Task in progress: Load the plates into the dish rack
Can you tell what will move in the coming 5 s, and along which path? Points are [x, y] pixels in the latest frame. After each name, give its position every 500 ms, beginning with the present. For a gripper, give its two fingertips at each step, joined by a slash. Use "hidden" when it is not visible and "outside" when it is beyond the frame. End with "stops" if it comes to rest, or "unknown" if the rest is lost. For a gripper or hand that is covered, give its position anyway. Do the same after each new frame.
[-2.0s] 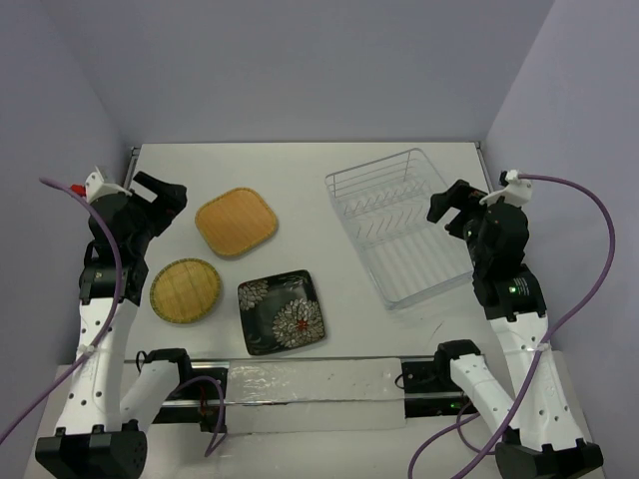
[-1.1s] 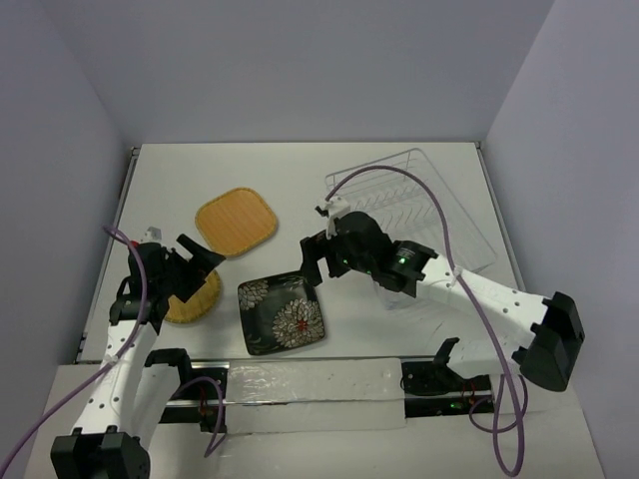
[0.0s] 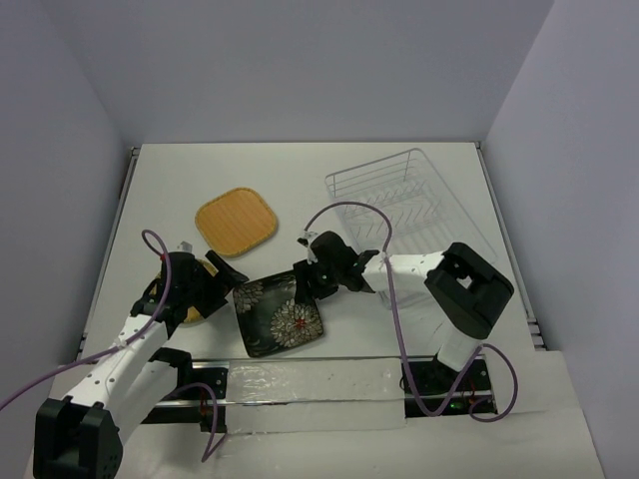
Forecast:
black square floral plate: [278, 313] [275, 313] [277, 314] [309, 249] [423, 154] [446, 170] [433, 176] [428, 179] [418, 183] stops
robot's left gripper: [226, 299]/[246, 278] [227, 299]/[247, 278] [233, 301]/[253, 281] [213, 248]/[235, 227] [201, 234]/[226, 213] [184, 226]/[207, 203] stops
robot's right gripper: [295, 302]/[309, 296] [292, 297]/[302, 293] [301, 297]/[301, 297] [338, 230]/[338, 230] [454, 136]/[454, 136] [464, 148]/[464, 148] [447, 149]/[447, 149] [444, 150]/[444, 150] [429, 156]/[429, 156] [424, 159]/[426, 158] [405, 159]/[434, 144]

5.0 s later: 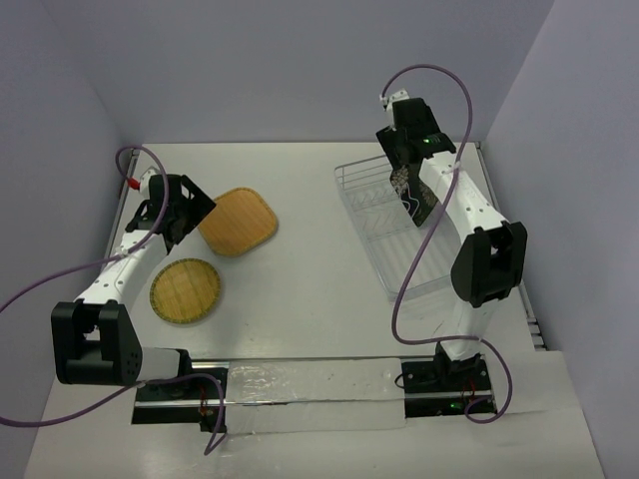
orange square woven plate: [237, 222] [237, 222] [238, 221] [243, 218] [251, 215] [272, 221] [290, 223] [290, 223] [300, 207] [376, 157] [427, 179]
robot's left gripper: [187, 227]/[210, 204] [184, 231]/[204, 207] [195, 236]/[214, 217] [207, 229]/[215, 222] [216, 217]/[216, 217] [250, 208]/[250, 208] [259, 207]/[259, 207] [257, 208]/[257, 208] [244, 202]/[259, 199] [199, 210]/[221, 188] [180, 236]/[202, 210]
robot's right gripper: [404, 157]/[434, 142] [362, 149]/[398, 135] [352, 193]/[384, 181] [360, 194]/[394, 183] [364, 209]/[396, 198] [336, 231]/[361, 218] [319, 248]/[341, 239] [310, 247]/[326, 237] [324, 226]/[325, 225] [405, 169]/[408, 168] [442, 183]/[445, 181]

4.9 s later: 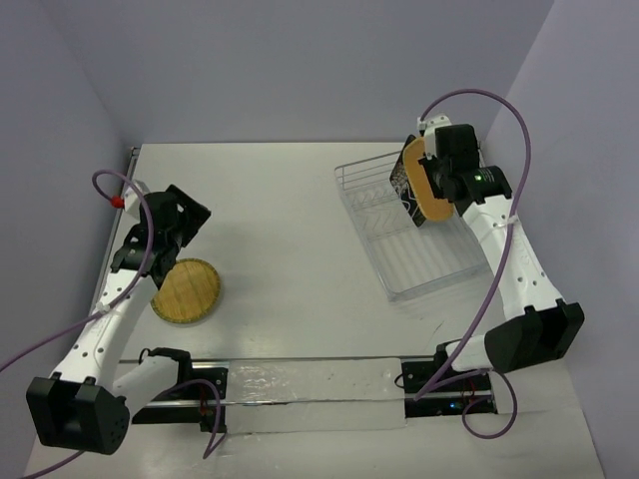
orange square woven plate: [428, 180] [420, 173] [411, 183] [401, 187] stops
round yellow woven plate: [186, 290] [186, 290] [186, 290] [186, 290] [186, 290] [188, 288] [202, 272] [210, 264] [218, 256] [222, 253] [223, 230]
robot's left gripper: [181, 234]/[203, 208] [175, 239]/[196, 212] [172, 243]/[192, 215] [151, 283]/[164, 251] [143, 315]/[148, 280] [158, 323]/[163, 291] [167, 285]/[170, 270] [180, 280]/[184, 270] [194, 277]/[200, 267] [200, 272]/[202, 268] [197, 240]/[197, 240]
robot's right gripper: [444, 183]/[447, 182] [434, 175]/[437, 174] [423, 184]/[426, 183] [409, 186]/[416, 183] [395, 187]/[424, 175] [395, 167]/[430, 156] [400, 162]/[437, 153] [401, 170]/[438, 163] [406, 171]/[444, 164] [410, 169]/[450, 162] [385, 186]/[421, 174]

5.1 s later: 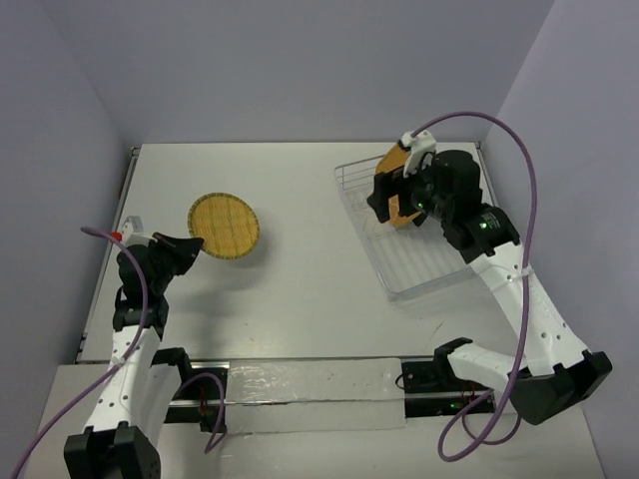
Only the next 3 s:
round yellow woven plate: [224, 226] [275, 229] [328, 208] [378, 166] [393, 178] [391, 187] [388, 196]
robot's left gripper: [200, 238]/[200, 238] [252, 228]/[252, 228] [264, 224]/[275, 228] [225, 194]/[251, 180] [207, 202]/[235, 185] [207, 204]/[234, 187] [210, 206]/[238, 190]
robot's right gripper: [367, 199]/[400, 183] [315, 235]/[332, 216] [321, 227]/[322, 227] [391, 170]/[396, 169] [402, 181]/[406, 180] [396, 187]/[400, 186] [385, 192]/[403, 185]

